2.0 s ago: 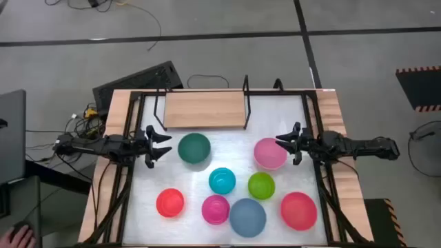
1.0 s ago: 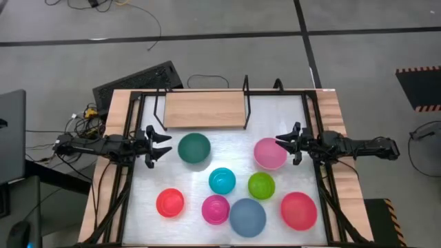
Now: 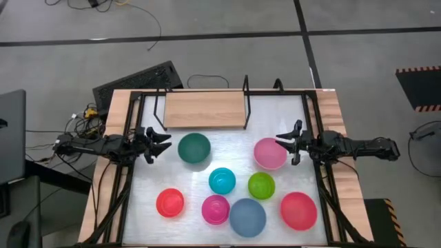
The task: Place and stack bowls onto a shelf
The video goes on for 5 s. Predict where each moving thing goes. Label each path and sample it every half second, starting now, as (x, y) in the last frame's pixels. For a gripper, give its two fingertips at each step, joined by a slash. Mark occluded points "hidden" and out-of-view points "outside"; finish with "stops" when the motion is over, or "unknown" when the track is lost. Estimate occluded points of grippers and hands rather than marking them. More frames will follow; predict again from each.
large pink bowl: (270, 154) (270, 154) (270, 154) (270, 154) (270, 154) (270, 154) (268, 150) (244, 116) (223, 110) (204, 112) (207, 109)
left gripper: (171, 136)/(172, 143) (168, 130)/(168, 131) (155, 118)/(155, 120) (150, 106)/(150, 107) (152, 110)/(152, 111) (155, 113)/(155, 114) stops
right gripper: (276, 136)/(276, 141) (276, 135)/(276, 138) (289, 123)/(290, 125) (297, 136)/(296, 141) (290, 139)/(288, 145) (284, 142)/(281, 149) (280, 141)/(278, 145) (258, 109)/(257, 111) (235, 102)/(234, 104) (214, 103)/(212, 105) (215, 101)/(214, 103)

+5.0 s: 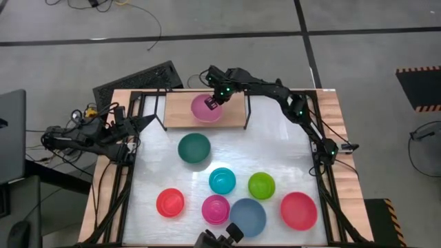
large pink bowl: (207, 109) (205, 109) (205, 109) (205, 109) (203, 108) (201, 107) (199, 107) (197, 106) stops
right gripper: (215, 101)/(214, 103) (214, 98)/(210, 104) (220, 92)/(216, 99) (219, 117)/(216, 126) (217, 115)/(215, 124) (216, 113)/(213, 122) (214, 113)/(211, 121) (213, 121)/(210, 129) (209, 134)/(207, 142) (207, 137)/(204, 145) (205, 138)/(205, 141)

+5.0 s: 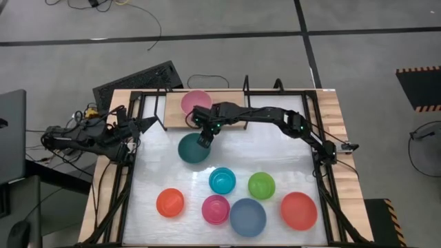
dark green bowl: (194, 148) (197, 150) (199, 152) (200, 150) (199, 130) (198, 110) (198, 100) (197, 103) stops
right gripper: (205, 138)/(205, 141) (207, 140)/(206, 142) (208, 141)/(207, 144) (209, 138)/(208, 141) (209, 120)/(208, 123) (209, 102)/(208, 105) (209, 92)/(208, 95) (209, 92)/(206, 97) (214, 92)/(209, 98) (213, 98)/(209, 105) (222, 117)/(219, 124)

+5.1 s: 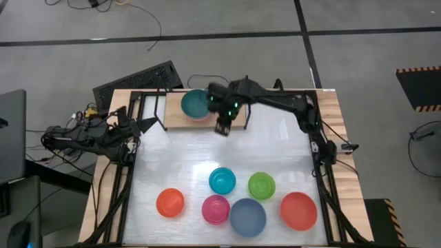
large red bowl: (298, 211) (298, 211) (298, 211) (298, 211) (298, 211) (298, 210) (298, 208) (290, 197) (280, 184) (242, 135) (209, 103)
right gripper: (225, 121)/(222, 129) (232, 137)/(231, 145) (279, 134)/(280, 141) (279, 161)/(279, 169) (295, 190)/(298, 198) (302, 192)/(304, 199) (302, 193)/(303, 196) (297, 184)/(298, 186) (290, 172)/(291, 175) (257, 128)/(256, 130) (223, 97)/(221, 99)

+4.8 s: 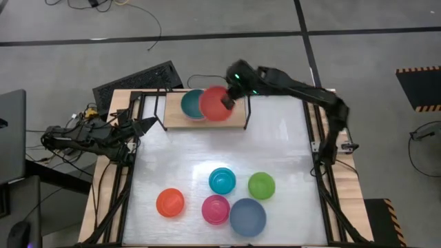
large red bowl: (216, 104) (199, 101) stops
left gripper: (158, 117)/(158, 118) (158, 117)/(158, 118) (158, 117)/(158, 118) (158, 117)/(158, 118) (158, 117)/(158, 118) (158, 117)/(158, 118) (158, 117)/(158, 118) (158, 118)/(158, 119) (159, 119)/(159, 121) (160, 123)/(160, 124) (161, 127)/(161, 129)
right gripper: (230, 99)/(229, 102) (212, 94)/(210, 96) (211, 88)/(208, 92) (211, 82)/(206, 88) (211, 87)/(207, 92) (212, 90)/(208, 95) (213, 88)/(208, 94) (226, 104)/(223, 111) (249, 158)/(249, 166) (257, 182)/(259, 190) (245, 197)/(247, 205)

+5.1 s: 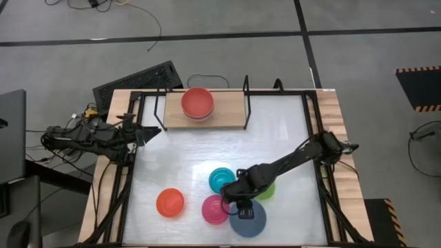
large blue bowl: (247, 218) (247, 218) (246, 216) (235, 194) (203, 111) (197, 89) (198, 101) stops
small magenta bowl: (216, 209) (216, 209) (212, 208) (197, 200) stops
right gripper: (243, 200)/(245, 208) (241, 201)/(243, 209) (243, 202)/(244, 205) (240, 181)/(240, 184) (217, 109)/(216, 111) (211, 85)/(209, 87) (211, 93)/(210, 95) (212, 92)/(210, 94) (211, 92)/(209, 95) (211, 93)/(209, 96) (214, 94)/(210, 100)

